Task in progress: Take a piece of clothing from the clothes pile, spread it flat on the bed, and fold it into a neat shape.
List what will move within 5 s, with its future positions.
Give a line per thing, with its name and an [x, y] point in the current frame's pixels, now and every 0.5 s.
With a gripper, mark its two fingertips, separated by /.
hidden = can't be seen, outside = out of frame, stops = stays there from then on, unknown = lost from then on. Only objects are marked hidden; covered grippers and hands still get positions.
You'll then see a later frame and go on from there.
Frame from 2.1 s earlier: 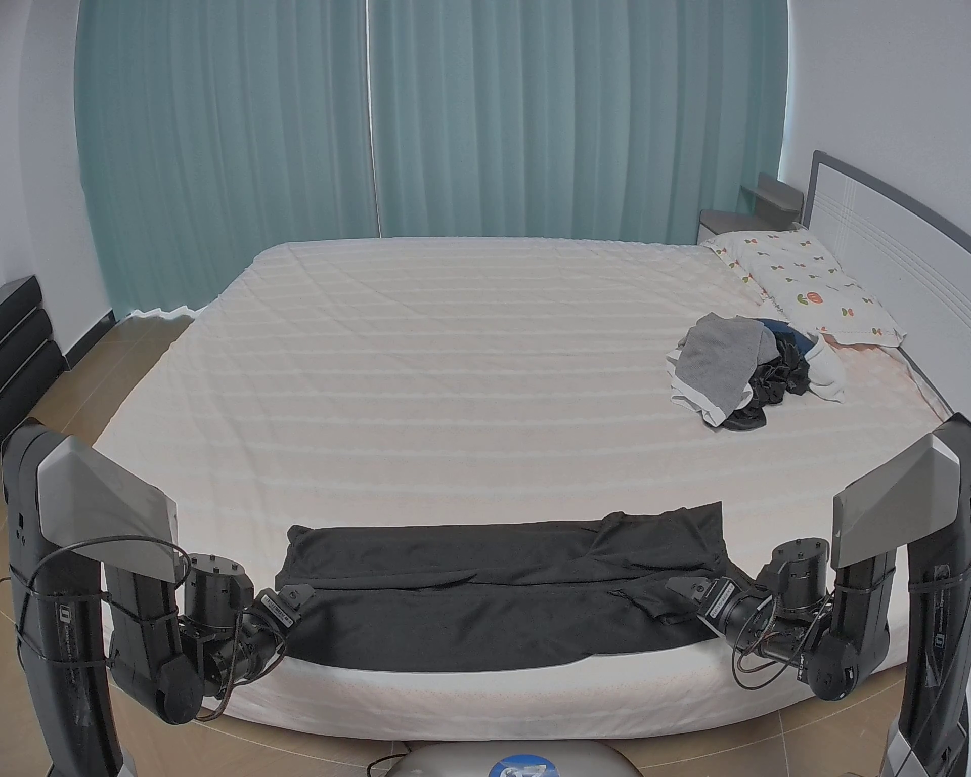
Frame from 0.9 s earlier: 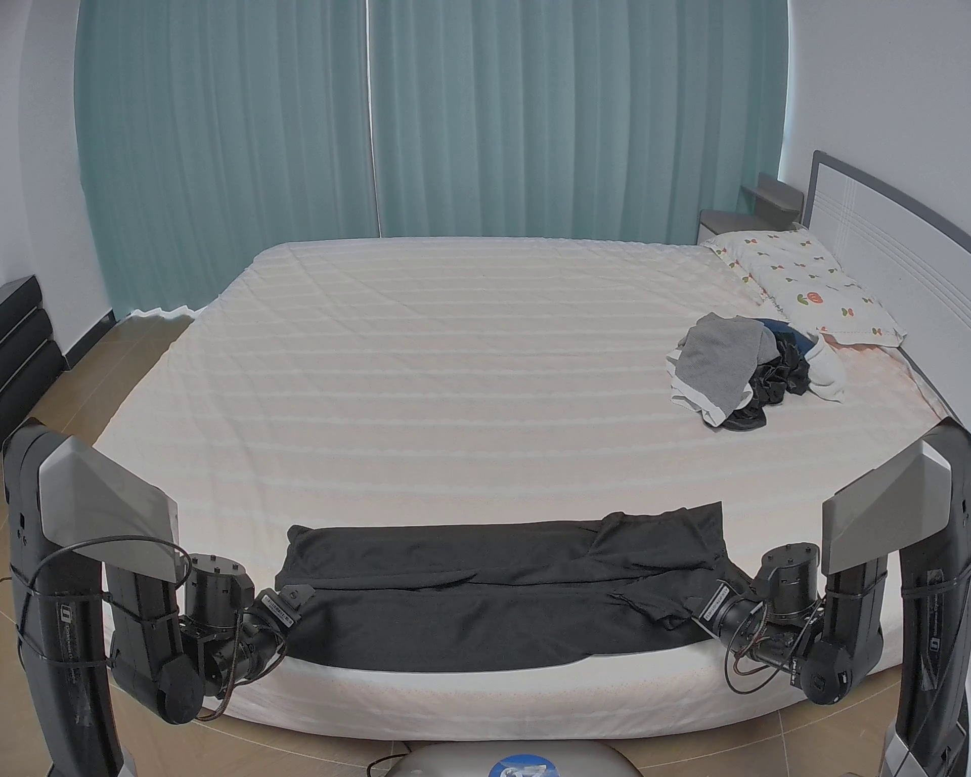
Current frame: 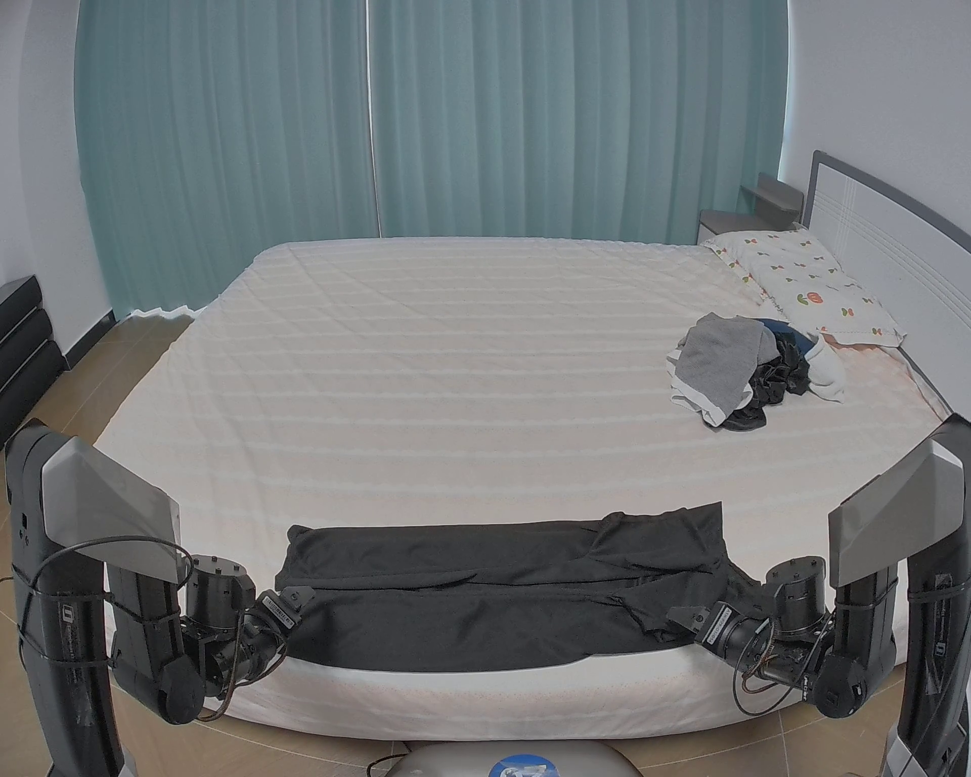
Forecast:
black trousers: [517, 592] [517, 592] [517, 592] [517, 592] [517, 592] [519, 605] [520, 619] [520, 627] stops
robot's left gripper: [272, 638]/[311, 592] [273, 638]/[311, 593] [272, 639]/[311, 593] [272, 639]/[311, 594] [272, 625]/[310, 579] [269, 615]/[306, 569] [265, 612]/[306, 569] [254, 610]/[311, 589] [270, 621]/[328, 605] [266, 626]/[324, 610] [278, 631]/[334, 618]
robot's right gripper: [674, 607]/[712, 633] [703, 556]/[738, 594] [691, 551]/[725, 588] [697, 571]/[734, 604] [719, 559]/[753, 595] stops

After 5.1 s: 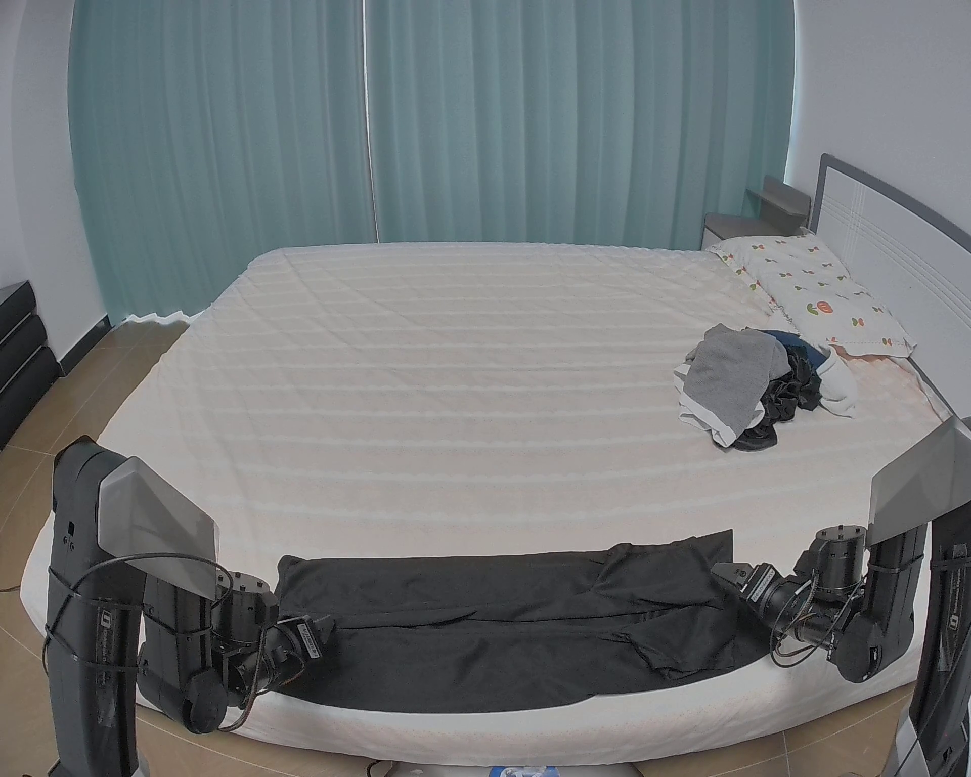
black trousers: [520, 627] [521, 619] [522, 610] [522, 606] [522, 605] [512, 605] [495, 606] [470, 604] [435, 605] [420, 612] [417, 613]
robot's left gripper: [285, 629]/[328, 619] [300, 621]/[305, 620] [300, 615]/[305, 614] [299, 605]/[304, 604] [298, 597]/[302, 595] [303, 583]/[308, 582] [338, 583]/[344, 582] [411, 570]/[417, 569] [470, 556]/[477, 555] [451, 563]/[509, 546] [397, 583]/[473, 555]

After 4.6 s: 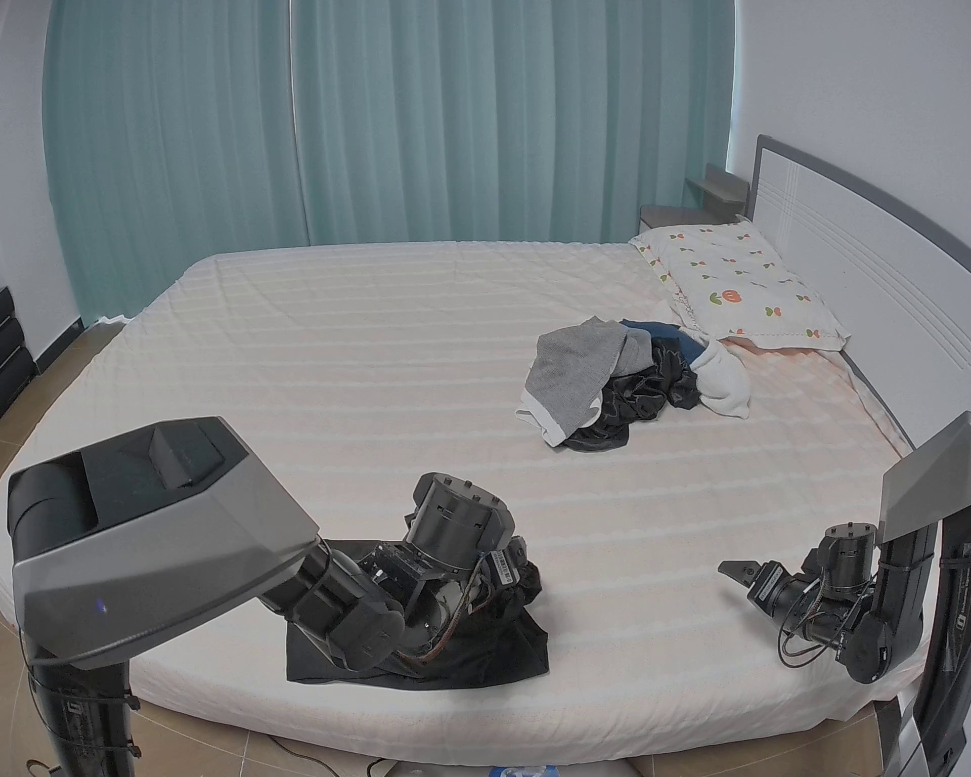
black trousers: [417, 613] [417, 613] [419, 592] [457, 592] [498, 592] [559, 591] [590, 593] [593, 598] [592, 598] [592, 600] [596, 619]
robot's left gripper: [443, 565]/[518, 542] [381, 590]/[454, 559] [333, 601]/[393, 562] [316, 595]/[369, 551] [302, 594]/[346, 545] [304, 605]/[347, 556] [306, 610]/[349, 563] stops
robot's right gripper: [725, 562]/[759, 598] [724, 564]/[759, 600] [723, 565]/[758, 601] [720, 567]/[756, 602] [674, 557]/[721, 578] [616, 552]/[676, 561] [628, 569]/[682, 573] [692, 591]/[695, 590] [713, 616]/[723, 615] [707, 568]/[760, 570] [670, 514]/[710, 543]

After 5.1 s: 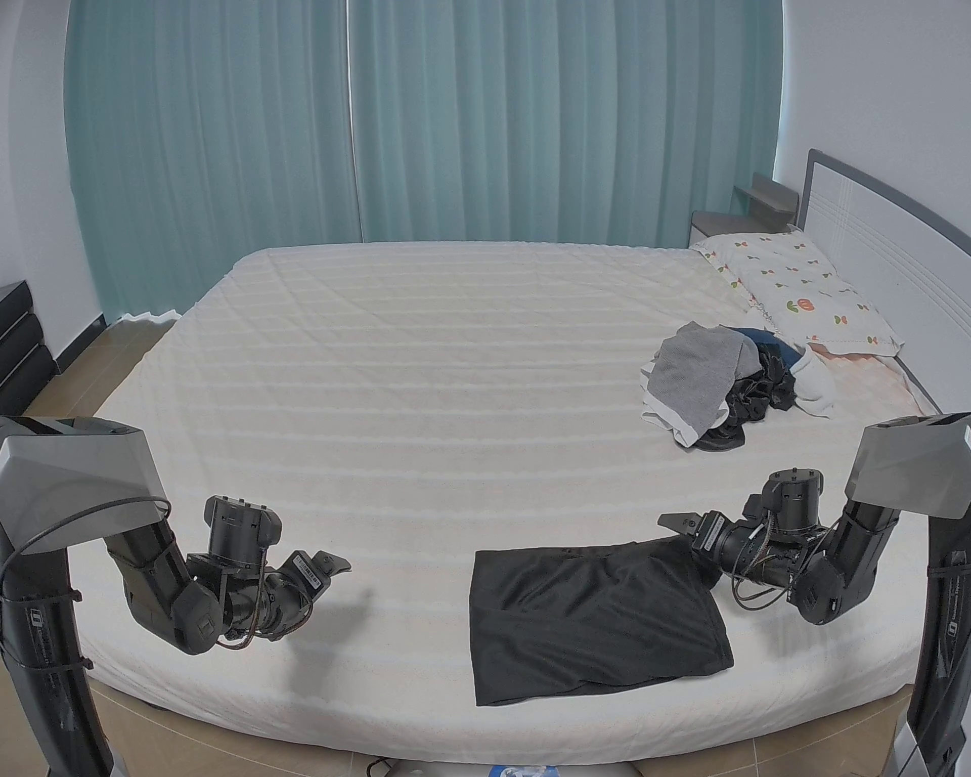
black trousers: [596, 622] [597, 621] [598, 619] [599, 618] [599, 619] [606, 603] [610, 589] [610, 587] [612, 587] [613, 588] [614, 596]
robot's right gripper: [663, 514]/[702, 544] [683, 524]/[690, 529] [697, 527]/[699, 528] [707, 530]/[709, 532] [692, 509]/[727, 544] [695, 558]/[735, 589] [696, 591]/[735, 614] [704, 601]/[739, 620] [734, 624]/[737, 624] [743, 626]/[745, 627] [729, 576]/[766, 601]

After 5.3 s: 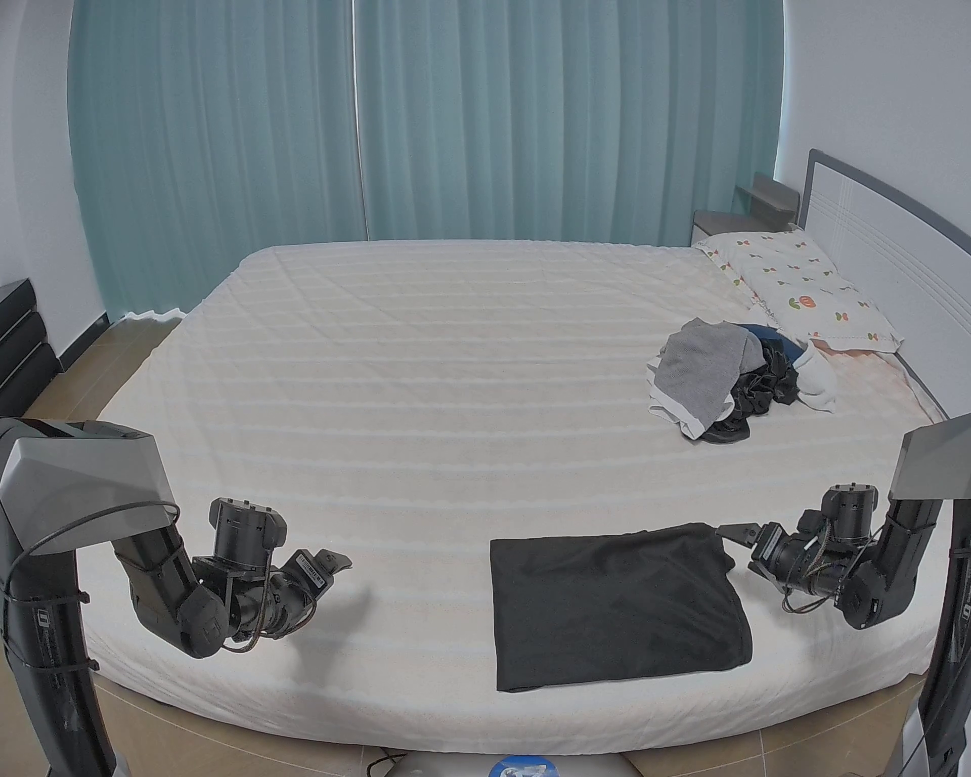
black trousers: [616, 609] [616, 610] [617, 607] [617, 606] [619, 606] [619, 606] [615, 590] [612, 576] stops
robot's right gripper: [721, 525]/[751, 559] [694, 502]/[722, 536] [713, 515]/[714, 517] [725, 513]/[726, 515] [731, 519]/[732, 521] [722, 505]/[743, 535] [723, 545]/[760, 568] [718, 599]/[753, 610] [737, 617]/[739, 617] [747, 622]/[749, 622] [753, 625]/[755, 625]

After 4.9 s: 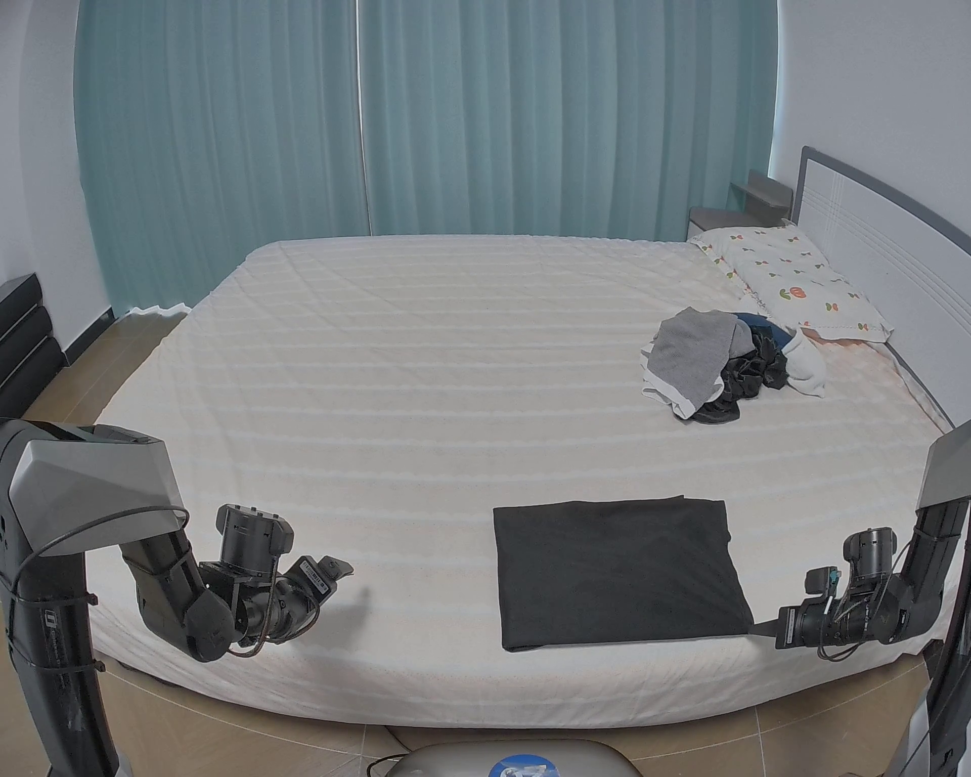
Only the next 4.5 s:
black trousers: [619, 572] [607, 573] [596, 574] [557, 579] [513, 585] [510, 586] stops
robot's left gripper: [305, 613]/[350, 569] [305, 613]/[350, 569] [326, 613]/[374, 570] [332, 609]/[381, 566] [339, 589]/[392, 551] [357, 581]/[413, 557] [368, 582]/[425, 562] [378, 588]/[432, 568] [396, 578]/[400, 576] [395, 575]/[399, 573]
robot's right gripper: [752, 625]/[755, 625] [737, 612]/[777, 613] [746, 545]/[778, 571] [744, 534]/[774, 562] [743, 529]/[772, 561] [741, 532]/[769, 563] stops

